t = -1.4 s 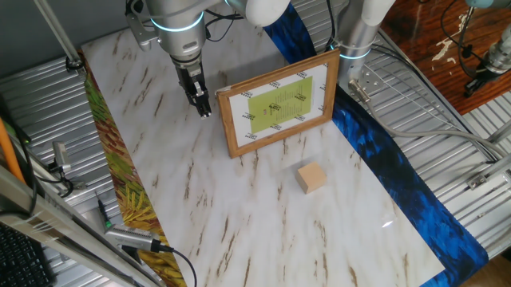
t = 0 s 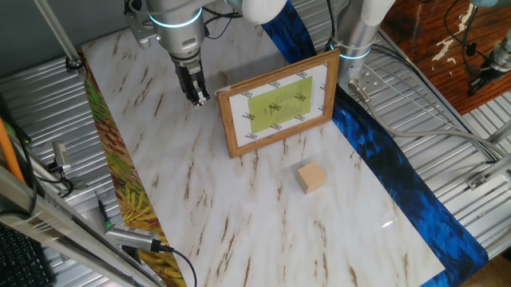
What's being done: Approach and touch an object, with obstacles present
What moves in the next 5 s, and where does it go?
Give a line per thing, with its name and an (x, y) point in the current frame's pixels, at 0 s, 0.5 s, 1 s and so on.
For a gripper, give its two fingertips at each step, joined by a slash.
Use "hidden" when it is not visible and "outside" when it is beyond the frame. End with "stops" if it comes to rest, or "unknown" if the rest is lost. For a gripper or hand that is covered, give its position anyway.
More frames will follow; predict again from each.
gripper: (198, 108)/(196, 105) (197, 106)/(197, 106) (197, 106)/(197, 106) (196, 109)/(196, 109) (177, 125)/(177, 125) (171, 137)/(171, 137) (174, 123)/(174, 123) (197, 107)/(197, 107) (196, 108)/(196, 108) (196, 107)/(196, 107) (208, 100)/(208, 100)

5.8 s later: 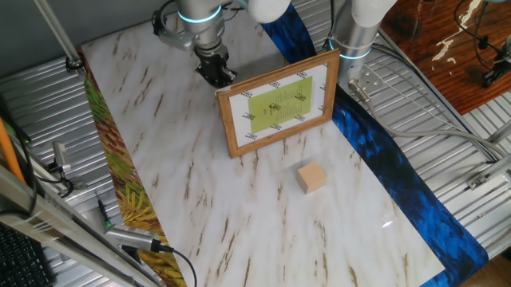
gripper: (221, 93)/(221, 93) (222, 92)/(222, 92) (235, 84)/(235, 84) (235, 83)/(235, 83) (236, 82)/(236, 82) (235, 82)/(235, 82) (236, 82)/(236, 82) (236, 83)/(236, 83) (228, 86)/(228, 86) (200, 95)/(200, 95) (197, 95)/(197, 95)

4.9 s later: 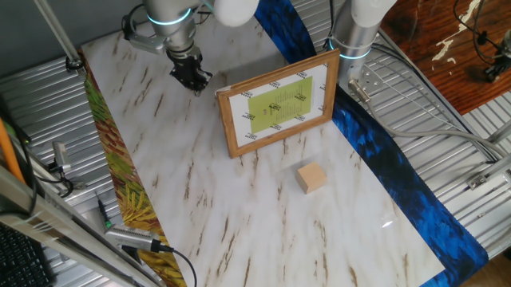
gripper: (197, 95)/(197, 95) (197, 95)/(197, 95) (176, 113)/(176, 113) (171, 131)/(171, 131) (172, 131)/(172, 131) (179, 148)/(179, 148) (182, 163)/(182, 163) (183, 162)/(183, 162) (193, 174)/(193, 174) (210, 196)/(210, 196) (211, 195)/(211, 195)

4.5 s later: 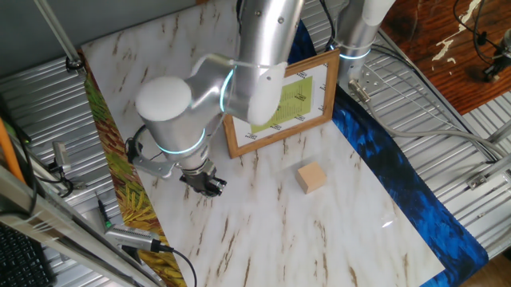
gripper: (206, 190)/(206, 190) (211, 195)/(211, 195) (219, 196)/(219, 196) (255, 198)/(255, 198) (261, 200)/(261, 200) (266, 199)/(266, 199) (288, 189)/(288, 189) (299, 187)/(299, 187) stops

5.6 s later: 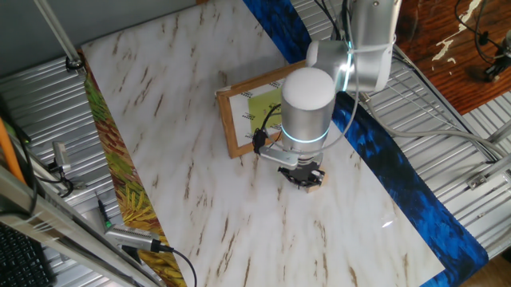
gripper: (301, 187)/(301, 187) (291, 189)/(291, 189) (257, 192)/(257, 192) (249, 190)/(249, 190) (246, 190)/(246, 190) (211, 182)/(211, 182) (204, 179)/(204, 179) (202, 176)/(202, 176) (191, 144)/(191, 144) (191, 137)/(191, 137) (189, 127)/(189, 127)

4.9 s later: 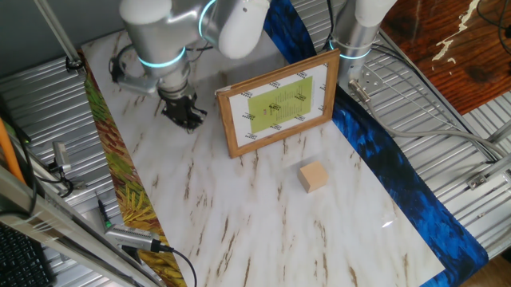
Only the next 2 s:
gripper: (190, 132)/(190, 132) (190, 107)/(190, 107) (192, 102)/(192, 102) (199, 97)/(199, 97) (209, 80)/(209, 80)

